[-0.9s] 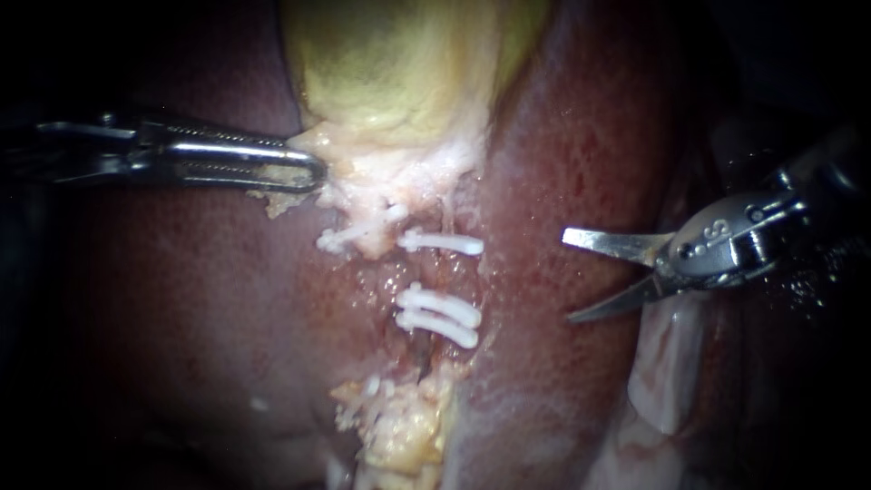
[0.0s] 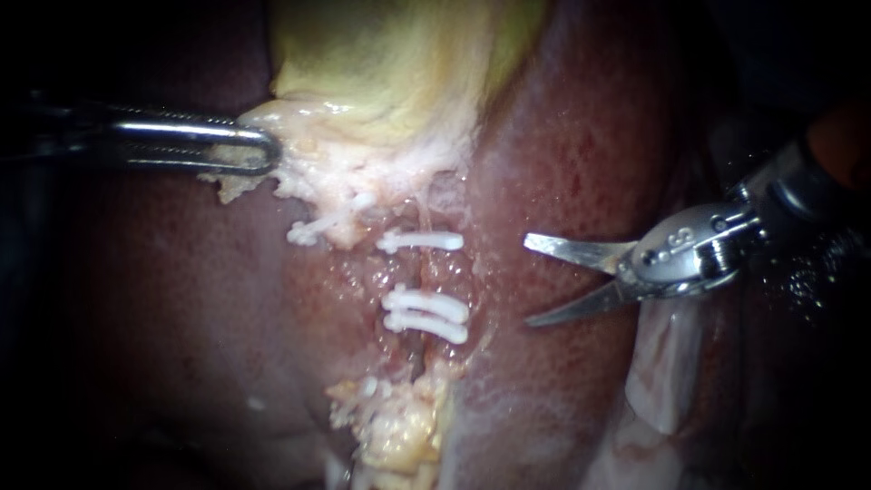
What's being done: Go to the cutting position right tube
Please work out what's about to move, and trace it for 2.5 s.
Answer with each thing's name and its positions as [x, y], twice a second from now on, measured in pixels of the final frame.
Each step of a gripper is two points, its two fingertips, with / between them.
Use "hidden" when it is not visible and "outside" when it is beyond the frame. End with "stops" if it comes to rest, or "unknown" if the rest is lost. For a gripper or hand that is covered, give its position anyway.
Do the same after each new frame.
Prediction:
thin tube with white clips: [425, 284] [425, 284] [425, 284] [415, 286] [406, 289] [400, 301]
right gripper: [525, 240]/[527, 323] [470, 244]/[468, 312] [441, 252]/[426, 305] [385, 263]/[392, 323] [348, 267]/[358, 328] [324, 282]/[342, 347]

